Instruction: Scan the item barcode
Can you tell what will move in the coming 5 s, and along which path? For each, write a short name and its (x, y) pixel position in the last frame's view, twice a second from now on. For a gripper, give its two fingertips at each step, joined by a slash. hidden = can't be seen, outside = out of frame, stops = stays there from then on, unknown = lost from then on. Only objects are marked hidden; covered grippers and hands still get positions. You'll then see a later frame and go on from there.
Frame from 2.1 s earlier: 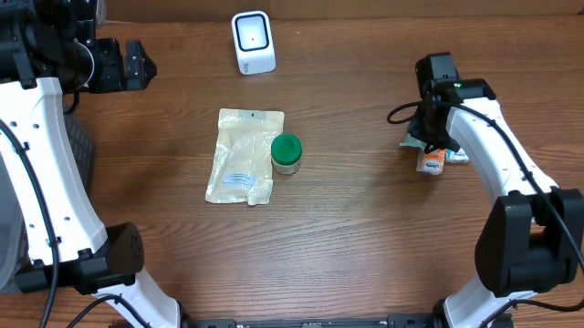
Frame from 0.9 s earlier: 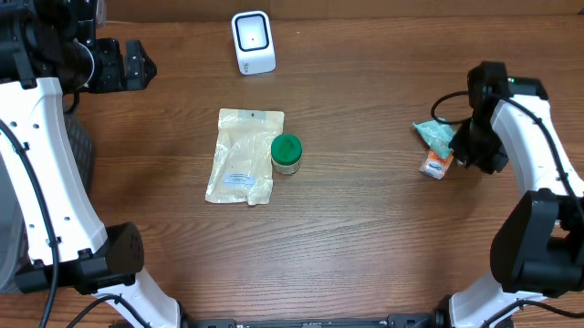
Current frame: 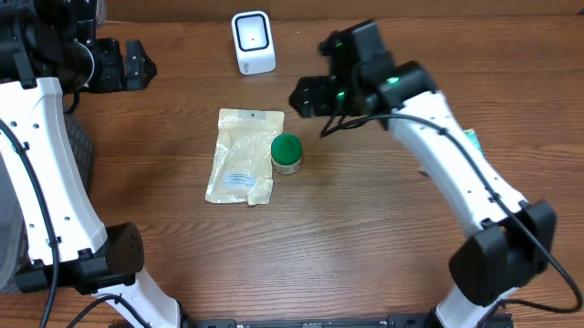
green-lidded jar: (287, 154) (287, 154) (287, 156) (295, 160) (301, 164) (299, 163) (299, 163) (299, 163) (299, 163) (308, 159) (308, 139)
robot's right gripper: (292, 106)/(325, 101) (274, 139)/(304, 121) (273, 158)/(296, 141) (285, 157)/(307, 147) (280, 151)/(317, 158) (280, 141)/(316, 117) (291, 177)/(313, 143) (289, 176)/(310, 142) (295, 172)/(309, 150) (302, 164)/(319, 147) (301, 137)/(326, 141)

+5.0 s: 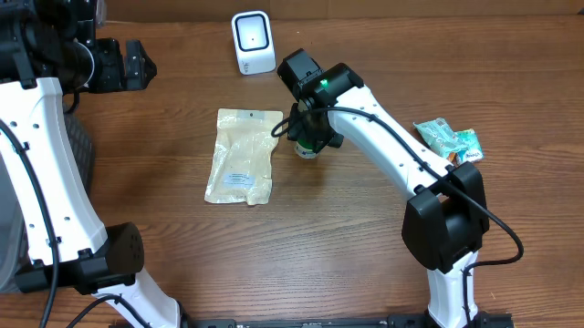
green-lidded jar: (308, 139) (309, 142) (309, 145) (310, 145) (311, 144) (311, 144) (311, 144) (310, 143) (300, 109) (300, 98) (292, 90)
robot's right gripper: (301, 137)/(326, 141) (295, 142)/(332, 150) (295, 154)/(329, 129) (298, 149)/(324, 119) (298, 148)/(324, 120) (297, 151)/(321, 123) (301, 149)/(318, 130) (305, 154)/(323, 139) (299, 104)/(315, 101) (309, 86)/(314, 82) (299, 100)/(307, 88)

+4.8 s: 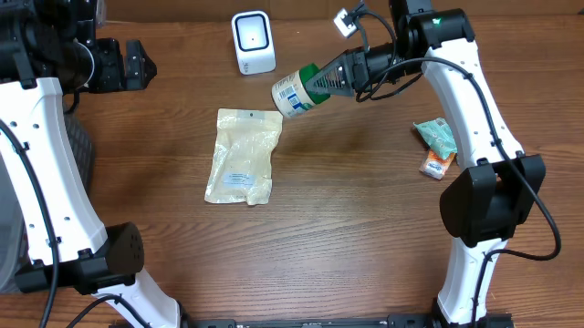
green-lidded jar: (300, 91) (280, 87) hidden (258, 4) (259, 6) (258, 8) (251, 10) (240, 60) (277, 91) (358, 97) (399, 127)
robot's right gripper: (307, 91)/(311, 83) (276, 89)/(290, 69) (264, 14)/outside (258, 15)/outside (261, 21)/outside (265, 25)/(260, 3) (257, 29)/(252, 7) (227, 65)/(232, 40) (269, 91)/(280, 74) (358, 106)/(377, 92) (398, 123)/(420, 115)

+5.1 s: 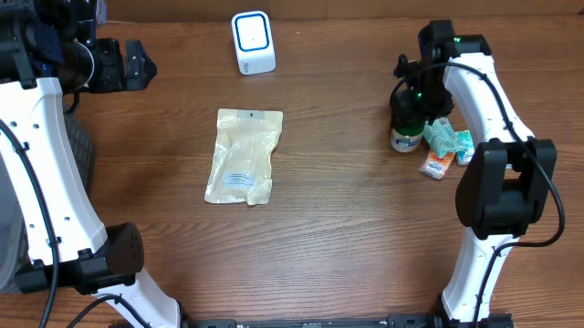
robot's left gripper: (92, 79)/(148, 72) (92, 79)/(148, 72) (92, 79)/(148, 72) (92, 79)/(148, 72) (89, 67)/(145, 61) (123, 66)/(151, 61) (182, 83)/(182, 83) (201, 89)/(201, 89) (207, 102)/(208, 102) (210, 114)/(211, 114) (222, 136)/(222, 136)
robot's right gripper: (397, 127)/(419, 120) (392, 132)/(431, 120) (377, 74)/(418, 75) (346, 100)/(378, 103) (344, 114)/(374, 118) (319, 119)/(352, 119) (319, 117)/(352, 118) (319, 116)/(353, 118) (319, 115)/(353, 117) (319, 113)/(353, 116) (316, 114)/(347, 117)

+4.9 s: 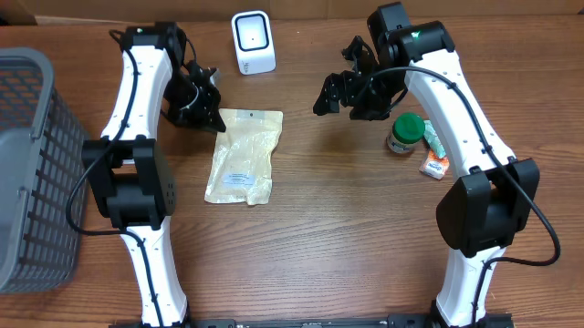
cream and brown snack pouch: (244, 156) (244, 156) (244, 156) (243, 156) (241, 157) (290, 154) (340, 156) (327, 168) stops
robot's left gripper: (220, 130)/(220, 130) (225, 153)/(225, 153) (226, 157)/(226, 157) (227, 157)/(227, 157) (229, 155)/(229, 155) (226, 155)/(226, 155) (218, 147)/(218, 147) (218, 146)/(218, 145) (226, 144)/(226, 144) (247, 132)/(247, 132) (229, 92)/(229, 92)
robot's right gripper: (317, 114)/(349, 117) (307, 126)/(333, 127) (297, 141)/(308, 144) (258, 166)/(277, 169) (247, 175)/(248, 176) (294, 170)/(295, 170) (341, 164)/(341, 164) (297, 190)/(317, 179) (313, 159)/(338, 153) (359, 171)/(381, 171) (375, 182)/(393, 182)

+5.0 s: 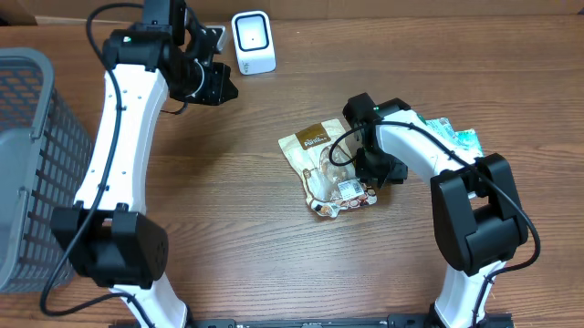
cream and brown snack pouch: (327, 168) (314, 161) (302, 154) (295, 149) (291, 156) (280, 169) (268, 174) (270, 174) (277, 174) stops
robot's left gripper: (229, 92)/(229, 92) (217, 92)/(217, 92) (213, 98)/(214, 98) (214, 100)/(214, 100) (215, 103)/(215, 103) (215, 104)/(215, 104) (231, 140)/(231, 140) (247, 166)/(247, 166) (255, 171)/(255, 171) stops
robot's right gripper: (375, 182)/(393, 182) (318, 202)/(335, 197) (263, 168)/(282, 165) (319, 110)/(338, 110) (322, 135)/(339, 134) (305, 166)/(321, 167) (297, 168)/(312, 169) (306, 157)/(321, 159) (304, 156)/(318, 157) (289, 161)/(304, 161) (268, 182)/(280, 181)

